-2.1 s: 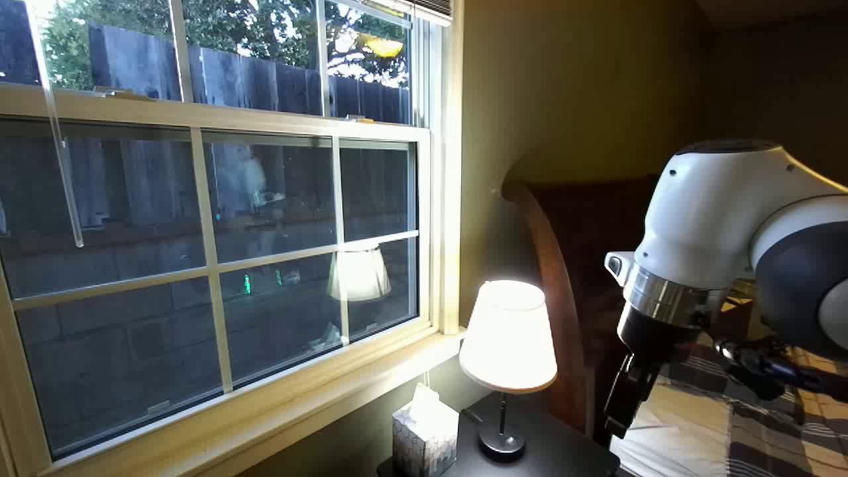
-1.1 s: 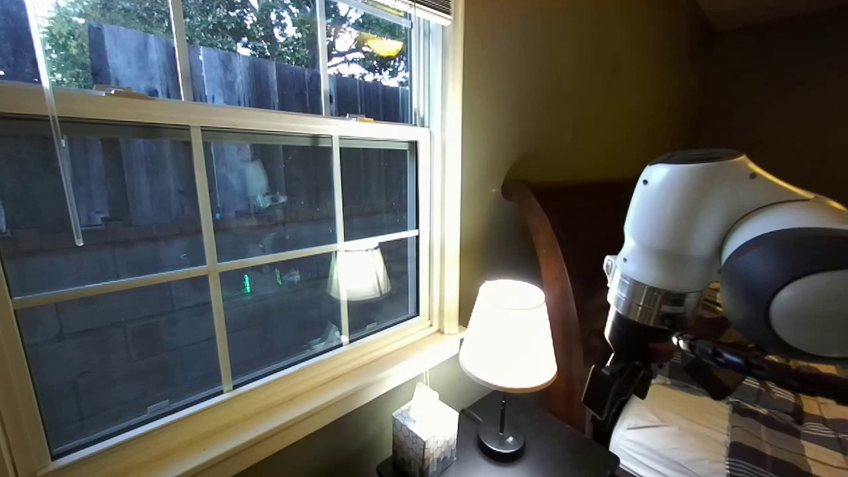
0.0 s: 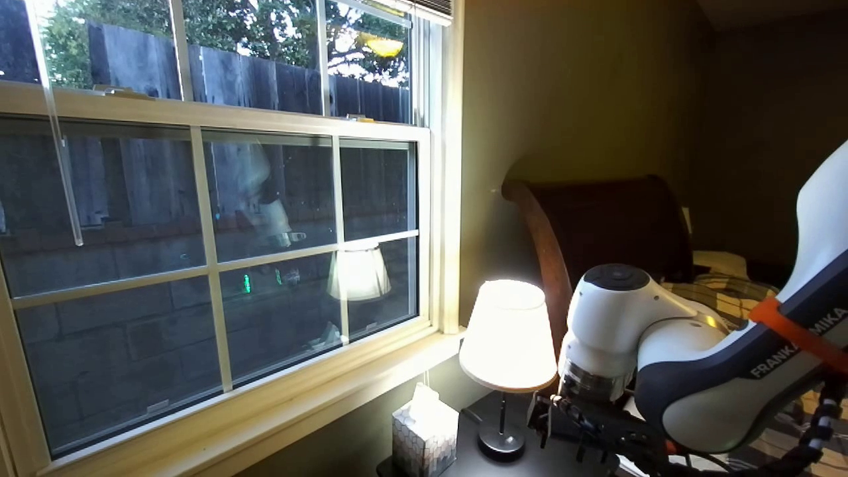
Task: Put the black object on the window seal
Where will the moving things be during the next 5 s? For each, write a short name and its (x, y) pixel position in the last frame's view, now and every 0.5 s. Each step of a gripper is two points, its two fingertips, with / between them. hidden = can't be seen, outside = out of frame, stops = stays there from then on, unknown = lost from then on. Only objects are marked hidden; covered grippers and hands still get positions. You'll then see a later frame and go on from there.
gripper: (599, 457)/(545, 444) (596, 455)/(542, 441) (581, 457)/(533, 430) outside/(489, 458) outside outside outside outside outside outside outside

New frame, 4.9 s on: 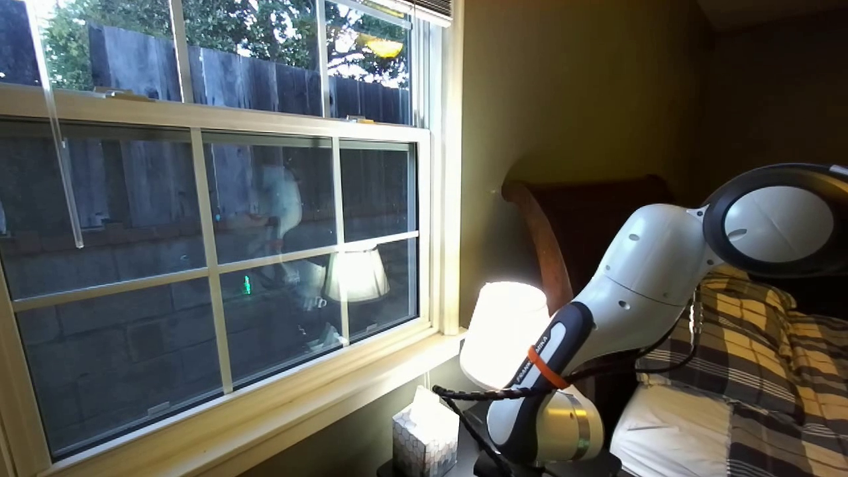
small black object: hidden hidden hidden (470, 454) (433, 391) (392, 381) (382, 374) (375, 366) (370, 363) stops
gripper: outside outside outside (489, 457)/(458, 461) (446, 385)/(420, 388) (406, 380)/(382, 384) (395, 361)/(372, 362) (387, 363)/(364, 359) (384, 367)/(361, 361) stops

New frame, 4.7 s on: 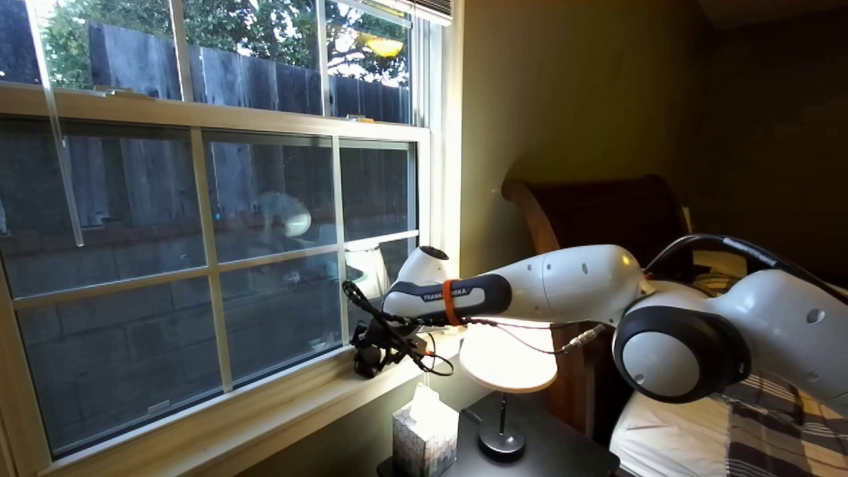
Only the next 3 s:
gripper: (381, 368)/(359, 359) (384, 366)/(356, 354) (385, 366)/(355, 355) (386, 360)/(354, 355) (359, 340)/(325, 346) (345, 350)/(309, 367) (346, 393)/(307, 416)

